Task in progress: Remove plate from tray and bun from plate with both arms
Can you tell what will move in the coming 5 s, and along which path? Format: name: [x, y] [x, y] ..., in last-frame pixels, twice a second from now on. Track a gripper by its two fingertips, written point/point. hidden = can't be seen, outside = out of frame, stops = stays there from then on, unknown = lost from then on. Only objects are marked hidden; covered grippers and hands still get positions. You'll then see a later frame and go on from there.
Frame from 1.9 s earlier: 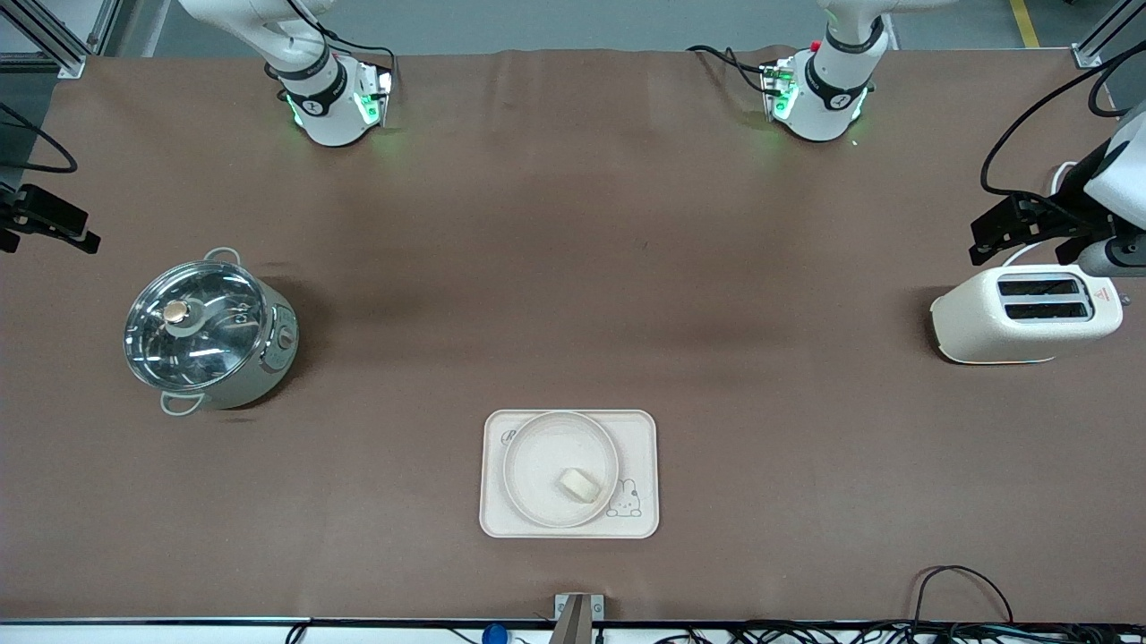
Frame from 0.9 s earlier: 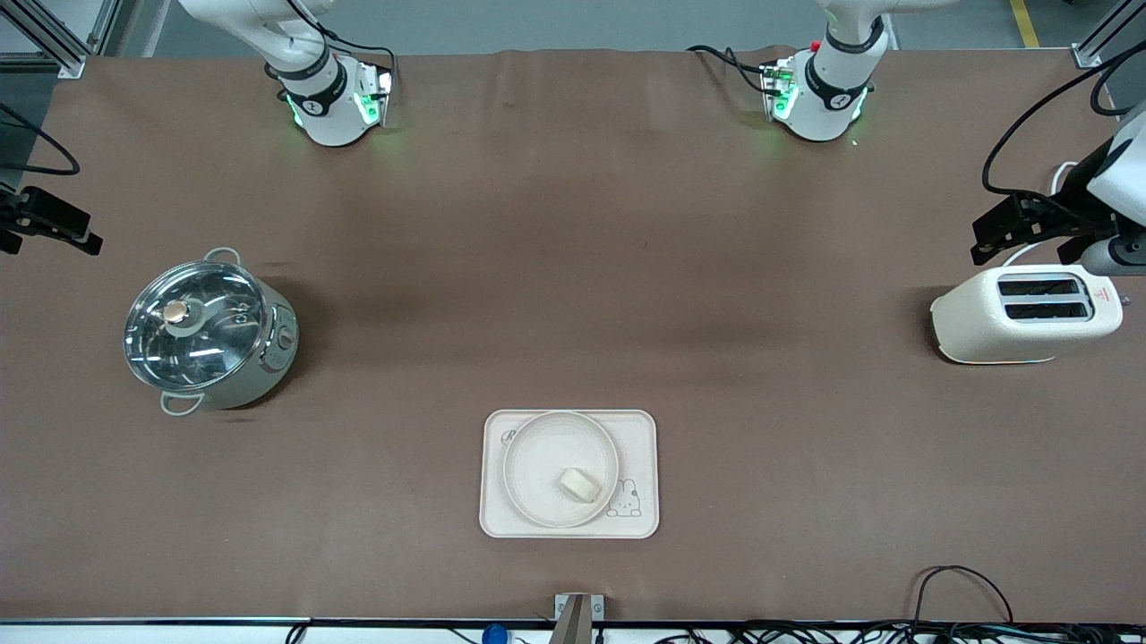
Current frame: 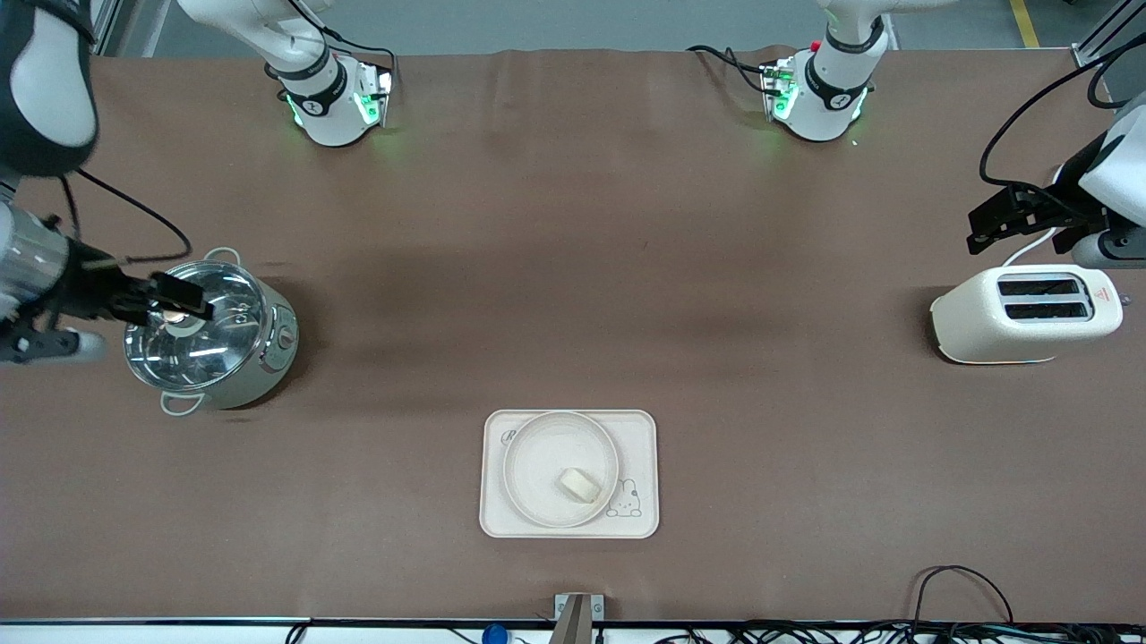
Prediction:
round cream plate: [561, 469] [561, 469] [561, 469] [561, 469] [561, 469] [561, 469] [566, 470] [565, 444] [555, 391] [561, 357] [562, 349]
small pale bun: [578, 485] [578, 485] [578, 485] [578, 485] [578, 485] [578, 485] [584, 487] [584, 461] [575, 407] [581, 371] [582, 363]
robot's left gripper: [974, 248]/[1052, 247] [965, 259]/[1041, 258] [966, 261]/[1042, 260] [964, 263]/[1040, 261] [960, 269]/[1035, 268] [959, 269]/[1034, 268] [959, 269]/[1034, 268] [957, 270]/[1032, 270] [939, 284]/[1010, 281] [840, 308]/[904, 297] [749, 349]/[803, 327]
robot's right gripper: [153, 322]/[213, 317] [320, 391]/[371, 389] [420, 422]/[464, 429] [474, 454]/[516, 459] [490, 461]/[513, 464] [498, 462]/[515, 465] [510, 465]/[512, 465] [513, 449]/[515, 449] [500, 384]/[502, 384] [511, 351]/[514, 351] [485, 350]/[511, 349]

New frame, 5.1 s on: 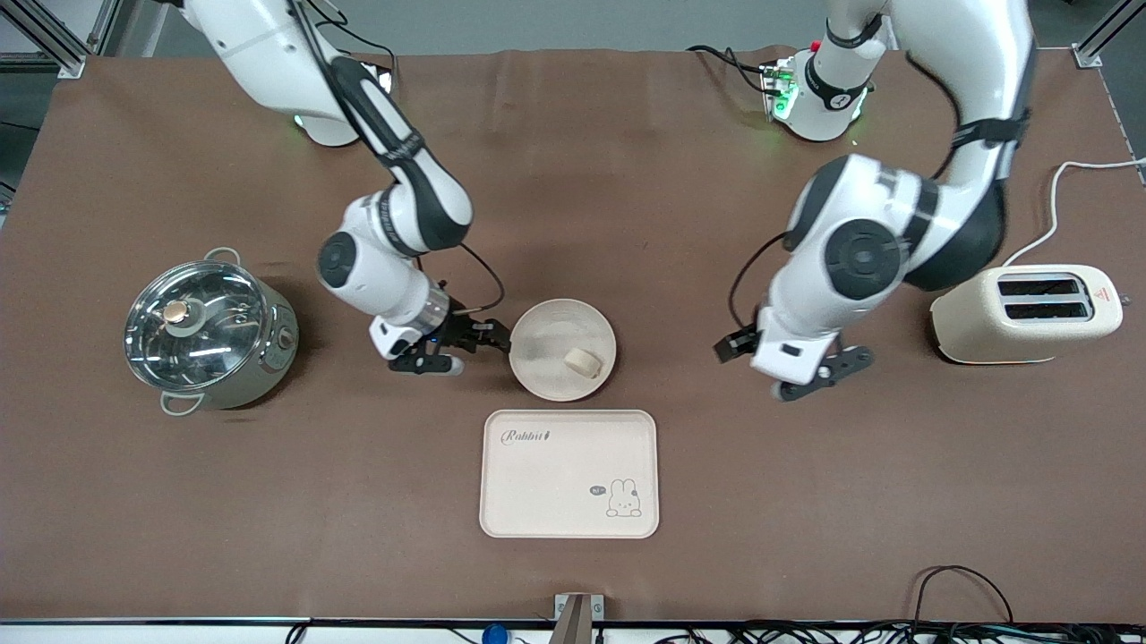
small pale bun: [582, 363] [582, 363] [582, 363] [582, 363] [582, 363] hidden [797, 383] [817, 382] [818, 394] stops
robot's left gripper: [729, 353]/[781, 329] [646, 372]/[680, 339] [588, 368]/[611, 339] [575, 373]/[595, 346] [572, 372]/[585, 354] [615, 386]/[617, 383] [760, 396]/[763, 391] [816, 386]/[819, 378] [819, 401]/[833, 372] [829, 419]/[850, 373] [918, 367]/[963, 327]
robot's right gripper: [474, 348]/[505, 348] [345, 332]/[391, 330] [126, 279]/[181, 277] [53, 242]/[123, 246] [57, 243]/[131, 245] [7, 241]/[89, 242] stops

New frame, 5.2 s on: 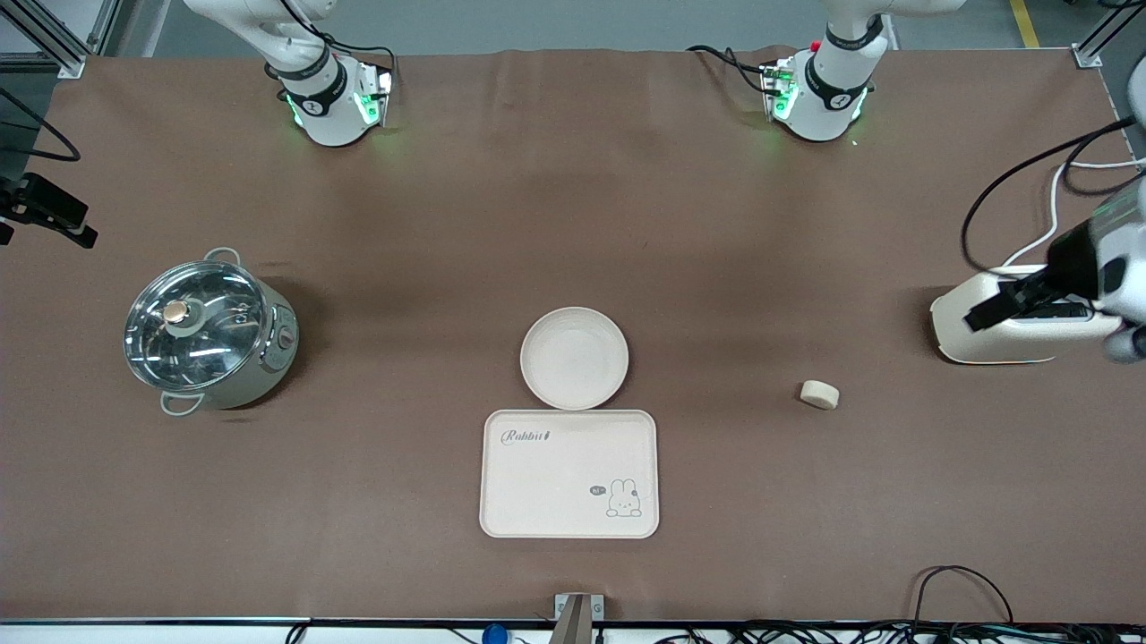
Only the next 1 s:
robot's left gripper: [973, 324]/[1031, 296] [1024, 231]/[1097, 220] [960, 165]/[1037, 162]

